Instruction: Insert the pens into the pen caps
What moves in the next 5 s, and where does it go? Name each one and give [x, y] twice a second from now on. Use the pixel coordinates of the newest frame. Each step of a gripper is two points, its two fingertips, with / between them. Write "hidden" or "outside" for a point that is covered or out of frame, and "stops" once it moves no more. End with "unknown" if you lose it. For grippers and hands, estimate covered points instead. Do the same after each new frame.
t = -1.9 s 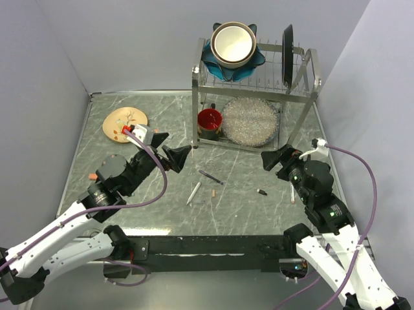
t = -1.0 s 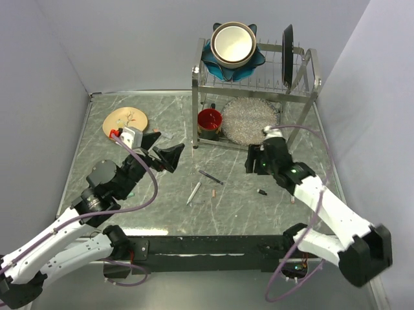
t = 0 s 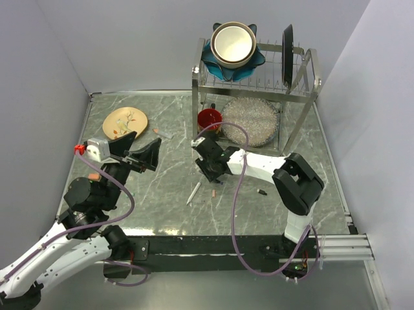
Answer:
dark purple pen: [211, 177] [210, 176] [216, 164] [217, 171] [214, 177] [213, 180] [217, 177] [224, 175] [232, 173] [239, 171] [244, 171]
robot's left gripper: [136, 132]/[159, 137] [137, 133]/[160, 138] [159, 167]/[174, 167] [186, 170]/[198, 170] [204, 163]/[210, 163] [210, 166]/[210, 166] [207, 167]/[211, 167] [181, 173]/[191, 162] [186, 194]/[190, 183] [191, 204]/[195, 197] [194, 203]/[199, 195]
robot's right gripper: [209, 177]/[215, 173] [214, 180]/[214, 179] [221, 170]/[221, 170] [219, 177]/[219, 177] [213, 180]/[213, 180] [211, 188]/[217, 183] [212, 192]/[212, 192] [222, 183]/[222, 183] [228, 182]/[229, 182] [235, 182]/[236, 182] [237, 184]/[238, 183]

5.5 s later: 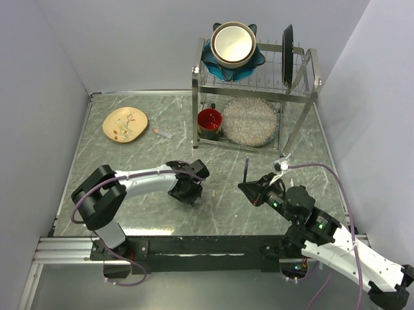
dark purple pen: [245, 172] [246, 172] [242, 175] [231, 187] [220, 195] [216, 196] [214, 196] [214, 195] [216, 196] [221, 197] [224, 198]
clear pen cap: hidden hidden hidden hidden [202, 170] [203, 169] [206, 170] [208, 171] [212, 176] [220, 176] [224, 178]
robot's left gripper: [194, 204]/[198, 197] [194, 205]/[196, 202] [195, 202]/[195, 202] [204, 180]/[204, 179] [200, 167]/[201, 167] [200, 166]/[200, 166] [203, 168]/[203, 168] [206, 170]/[206, 170] [209, 173]/[210, 173] [220, 175]/[220, 175] [221, 172]/[221, 172]
robot's right gripper: [239, 184]/[240, 184] [240, 184]/[240, 184] [238, 186]/[239, 186] [226, 203]/[226, 203] [217, 209]/[218, 209] [213, 209]/[214, 209] [212, 208]/[213, 207] [213, 207]/[213, 206] [215, 207]/[215, 207] [218, 209]/[219, 208] [221, 205]/[221, 204]

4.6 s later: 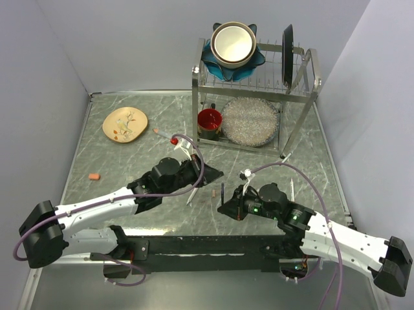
dark purple pen: [223, 197] [225, 198] [227, 199] [230, 197] [228, 188] [225, 189] [224, 188] [226, 185] [228, 178] [222, 188] [183, 187]
clear pen cap: [223, 176] [225, 178] [227, 181] [230, 182] hidden hidden hidden [226, 170] [225, 165] [221, 172] [182, 173]
robot's left gripper: [222, 174]/[222, 174] [221, 173]/[221, 173] [224, 178]/[224, 179] [230, 181]/[230, 181] [222, 189]/[232, 192] [219, 175]/[232, 179] [223, 169]/[230, 171] [227, 170]/[227, 170] [227, 165]/[227, 165] [226, 163]/[226, 163] [180, 167]/[180, 167]
robot's right gripper: [218, 207]/[219, 207] [221, 205]/[221, 205] [222, 209]/[223, 209] [228, 208]/[228, 208] [222, 197]/[223, 196] [220, 198]/[221, 197] [219, 200]/[220, 199] [222, 196]/[223, 195] [228, 188]/[229, 187] [221, 189]/[224, 186] [230, 196]/[240, 184]

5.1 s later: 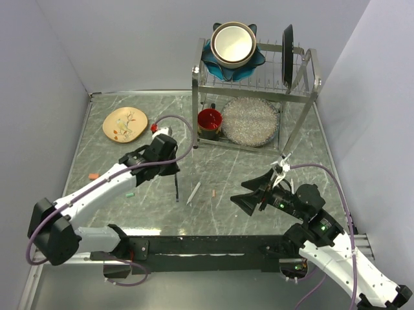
dark purple pen: [177, 186] [175, 199] [171, 199] stops
clear pen cap: [175, 172] [174, 185] stops
grey highlighter with orange tip: hidden [163, 134] [163, 134] [163, 134] [163, 134] [163, 134] [161, 141] [162, 160] [168, 172] [173, 170] [178, 168]
robot's left gripper: [176, 168]/[176, 168] [171, 183]/[174, 183] [148, 170]/[165, 160] [152, 138]/[162, 124] [150, 137]/[158, 125] [155, 139]/[162, 129] [155, 140]/[161, 133] [152, 161]/[152, 161] [169, 163]/[170, 162] [179, 171]/[180, 170] [178, 169]/[180, 168]
robot's right gripper: [231, 196]/[241, 183] [231, 196]/[242, 184] [234, 196]/[245, 185] [236, 195]/[247, 185] [235, 194]/[246, 184] [234, 193]/[245, 184] [234, 192]/[245, 183] [236, 193]/[246, 184] [222, 194]/[233, 188] [193, 186]/[205, 181] [175, 181]/[186, 178]

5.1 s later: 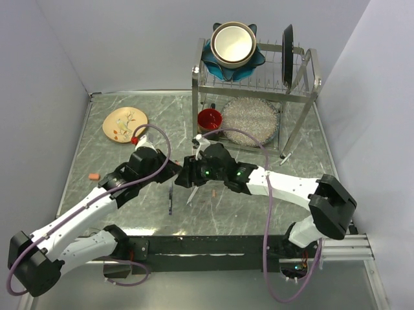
grey highlighter with orange tip: [179, 167] [185, 173] [208, 181] [208, 188] [208, 190] [208, 190] [213, 189] [226, 186] [233, 184] stops
orange highlighter cap: [94, 176] [94, 176] hidden hidden hidden hidden hidden hidden hidden [160, 184] [159, 184]
robot's left gripper: [178, 169]/[180, 168] [167, 171]/[183, 163] [128, 156]/[141, 139] [95, 175]/[98, 156] [95, 187]/[96, 170] [96, 183]/[97, 175] [120, 149]/[122, 147] [160, 162]/[162, 164] [159, 180]/[160, 182] [155, 181]/[158, 189] [132, 138]/[153, 152]
robot's right gripper: [175, 182]/[184, 179] [182, 182]/[184, 182] [205, 193]/[207, 192] [206, 201]/[207, 200] [206, 203]/[207, 202] [206, 203]/[207, 201] [211, 201]/[212, 199] [226, 198]/[227, 196] stops

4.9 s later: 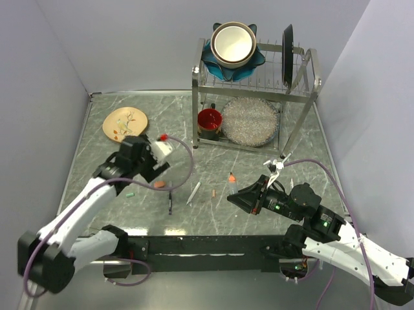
grey highlighter with orange tip: [233, 183] [233, 183] [231, 183] [232, 183] [233, 183] [232, 183] [229, 183] [217, 184] [205, 185] [199, 184] [197, 185]
orange highlighter cap: [159, 184] [159, 184] [159, 184] [159, 184] [159, 184] [159, 181] [161, 175] [178, 159] [189, 165] [189, 169] [189, 174]
robot's left gripper: [141, 150]/[156, 168] [112, 135]/[130, 121] [155, 182]/[157, 167] [159, 190]/[161, 176] [157, 191]/[157, 178] [158, 189]/[159, 183] [155, 177]/[155, 173] [177, 157]/[180, 153] [186, 161]/[189, 159] [188, 167]/[191, 164] [186, 171]/[189, 169]
robot's right gripper: [227, 196]/[228, 195] [227, 196]/[228, 195] [226, 196]/[227, 195] [226, 196]/[227, 194] [228, 196]/[229, 194] [228, 196]/[229, 194] [225, 197]/[227, 195] [214, 196]/[216, 194] [202, 197]/[204, 196] [195, 194]/[197, 193] [194, 196]/[196, 195]

